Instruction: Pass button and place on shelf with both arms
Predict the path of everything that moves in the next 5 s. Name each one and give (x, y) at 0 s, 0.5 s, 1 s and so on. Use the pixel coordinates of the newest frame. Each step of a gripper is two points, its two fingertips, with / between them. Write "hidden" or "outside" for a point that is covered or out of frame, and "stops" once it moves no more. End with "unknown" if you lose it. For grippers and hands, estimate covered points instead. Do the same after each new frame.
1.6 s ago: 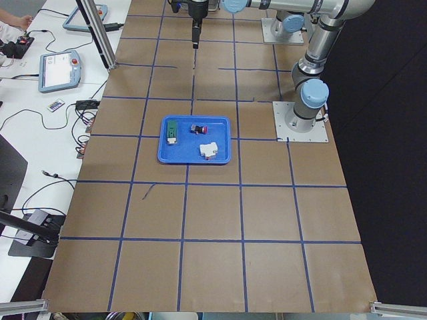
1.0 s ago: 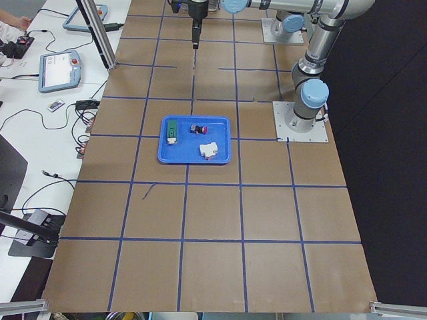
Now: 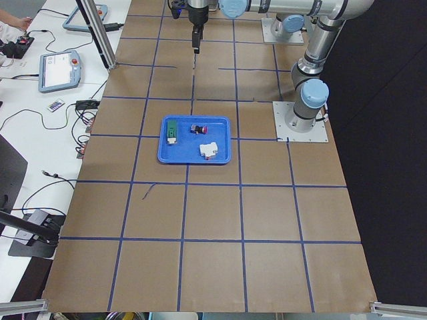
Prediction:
robot's left gripper: (197, 53)/(200, 41) (196, 80)/(200, 66) (198, 119)/(202, 104) (202, 133)/(205, 119) (201, 136)/(205, 122) (202, 135)/(204, 126) (198, 121)/(199, 115) (198, 63)/(198, 57) (207, 16)/(206, 9) outside outside

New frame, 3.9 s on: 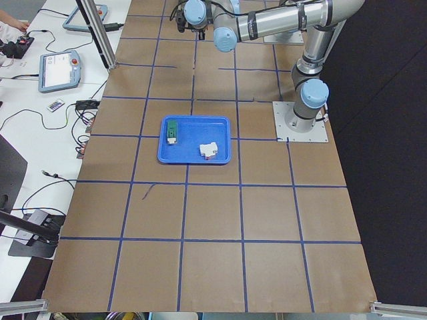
robot's left gripper: (205, 27)/(205, 20) (210, 2)/outside outside stops
robot's right gripper: outside outside outside outside outside outside outside outside/(197, 1) outside/(199, 3) stops

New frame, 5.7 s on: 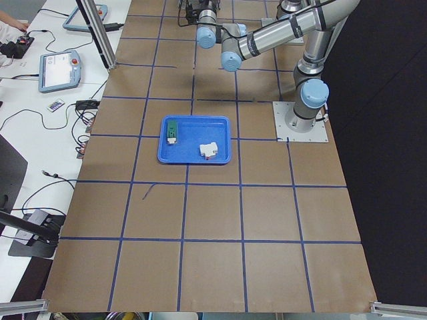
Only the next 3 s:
robot's left gripper: (212, 3)/outside (206, 5)/outside (189, 33)/(186, 13) (183, 49)/(179, 30) (195, 55)/(195, 40) (204, 61)/(205, 48) (204, 60)/(205, 46)
robot's right gripper: outside/(201, 5) outside/(199, 5) outside outside outside outside outside

